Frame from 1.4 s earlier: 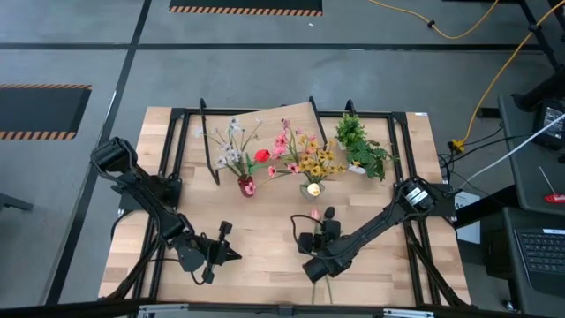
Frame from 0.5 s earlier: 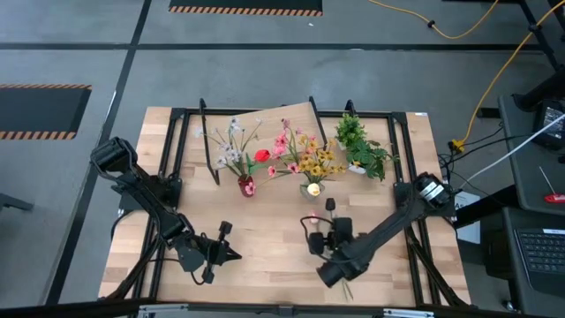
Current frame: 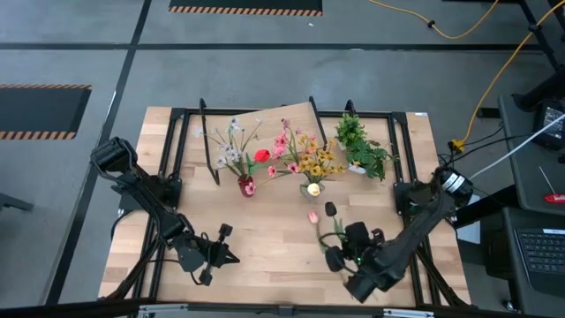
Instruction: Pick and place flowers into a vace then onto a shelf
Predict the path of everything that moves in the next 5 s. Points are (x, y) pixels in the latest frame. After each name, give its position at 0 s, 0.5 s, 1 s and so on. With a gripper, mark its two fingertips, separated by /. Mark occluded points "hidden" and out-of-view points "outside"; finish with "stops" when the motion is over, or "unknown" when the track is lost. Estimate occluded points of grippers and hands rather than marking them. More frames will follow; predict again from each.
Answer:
black tulip: (346, 244) (320, 245) (295, 247) (269, 248) (268, 244) (267, 242) (267, 243) (267, 242) (264, 238) (248, 220) (237, 214)
robot's left gripper: (239, 261)/(239, 261) (243, 265)/(243, 266) (252, 256)/(249, 267) (255, 250)/(252, 264) (267, 235)/(265, 249) (273, 234)/(270, 248) (281, 236)/(279, 248) (277, 241)/(277, 241) (275, 236)/(275, 236) (255, 220)/(255, 220) (237, 217)/(237, 217)
robot's right gripper: (341, 239)/(342, 239) (325, 257)/(325, 257) (292, 264)/(292, 263) (276, 251)/(276, 251) (274, 247)/(273, 247) (272, 242)/(272, 242) (272, 244)/(272, 244) (272, 244)/(272, 244) (273, 246)/(272, 240) (278, 230)/(278, 216) (283, 229)/(283, 228)

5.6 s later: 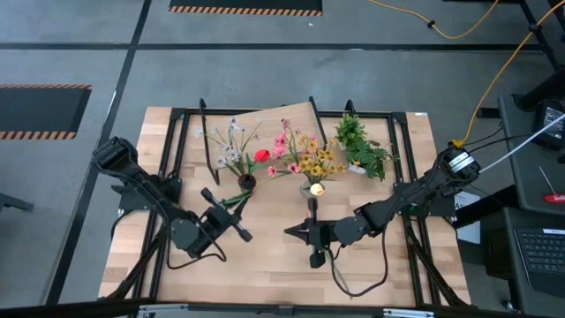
black tulip: (245, 194) (240, 182) (237, 178) (235, 180) (230, 189) (234, 178) (235, 174) (236, 171) (237, 172) (238, 177) (238, 181)
robot's left gripper: (250, 194)/(250, 194) (245, 182)/(245, 182) (238, 175)/(238, 175) (246, 184)/(246, 184) (242, 192)/(242, 192) (242, 176)/(242, 176) (243, 170)/(243, 170) (243, 171)/(244, 171) (243, 172)/(243, 173) (240, 172)/(245, 178) (231, 187)/(239, 197)

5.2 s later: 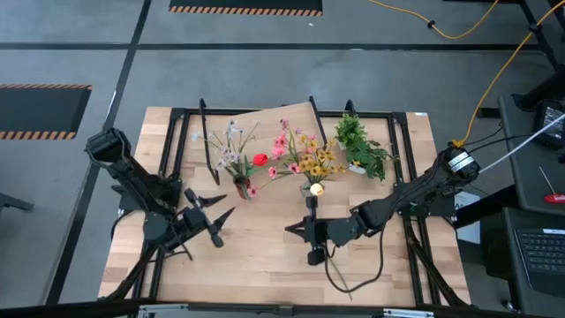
pink tulip: (328, 253) (328, 253) (328, 253) (328, 253) (328, 253) (328, 253) (328, 253) (328, 253) (332, 249) (325, 243) (322, 243)
robot's left gripper: (228, 195)/(235, 207) (227, 222)/(230, 228) (234, 247)/(234, 247) (239, 253)/(239, 253) stops
robot's right gripper: (286, 229)/(286, 229) (301, 244)/(301, 244) (317, 256)/(317, 256) (327, 255)/(327, 255) (321, 254)/(325, 248) (319, 254)/(324, 247) (319, 248)/(325, 242) (317, 246)/(323, 240) (323, 243)/(324, 242) (315, 242)/(315, 242) (310, 236)/(310, 236)

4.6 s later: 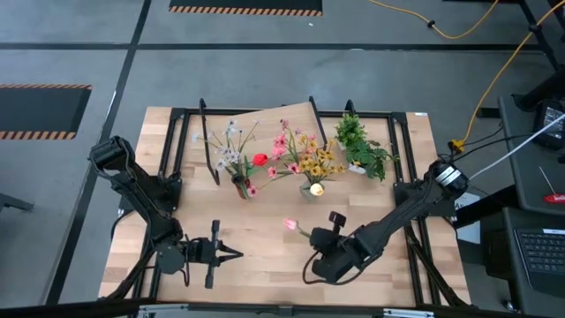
pink tulip: (323, 242) (321, 243) (320, 241) (326, 230) (333, 211) (326, 197) (318, 188) (311, 183) (311, 181) (319, 185) (320, 187)
robot's right gripper: (313, 240)/(313, 240) (310, 238)/(310, 237) (304, 248)/(304, 248) (320, 228)/(320, 228) (330, 213)/(330, 213) (323, 194)/(323, 194) (313, 189)/(313, 189) (310, 184)/(310, 183) (308, 183)/(309, 182) (318, 188)/(322, 182) (326, 199)/(331, 191)

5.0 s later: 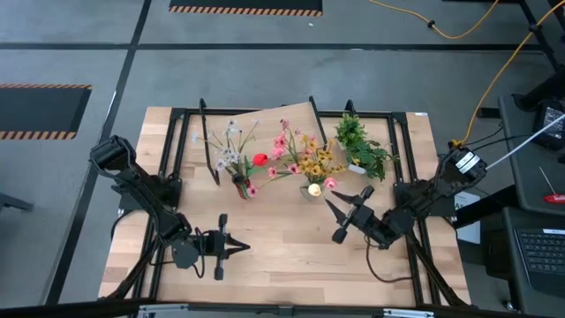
robot's left gripper: (250, 247)/(250, 247) (249, 251)/(249, 251) (249, 252)/(249, 252) (249, 251)/(249, 251) (249, 251)/(249, 251) (249, 251)/(249, 252) (253, 244)/(253, 245) (257, 237)/(257, 238) stops
robot's right gripper: (326, 199)/(331, 191) (327, 223)/(333, 214) (318, 250)/(320, 241) (314, 227)/(317, 219) (309, 220)/(315, 209) (313, 220)/(319, 207) (326, 205)/(334, 193) (336, 205)/(341, 192) (337, 209)/(340, 195) (337, 209)/(340, 195) (337, 219)/(339, 197)

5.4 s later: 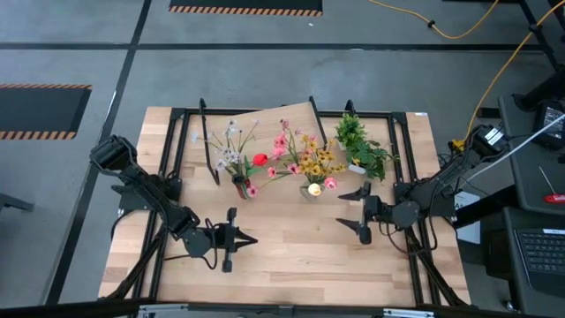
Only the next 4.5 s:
pink tulip: (320, 187) (320, 187) (320, 187) (320, 187) (320, 187) (317, 183) (315, 183) (319, 182) (327, 179) (334, 176)
glass vase with yellow and pink flowers: (311, 184) (311, 184) (311, 184) (311, 184) (310, 183) (309, 181) (308, 181) (312, 180) (318, 175) (324, 171)
robot's right gripper: (336, 219)/(339, 198) (323, 208)/(330, 188) (311, 197)/(320, 179) (307, 192)/(317, 175) (306, 189)/(314, 175) (307, 188)/(313, 178) (308, 187)/(312, 179) (307, 191)/(311, 183) (312, 185)/(317, 177) (323, 176)/(328, 168)

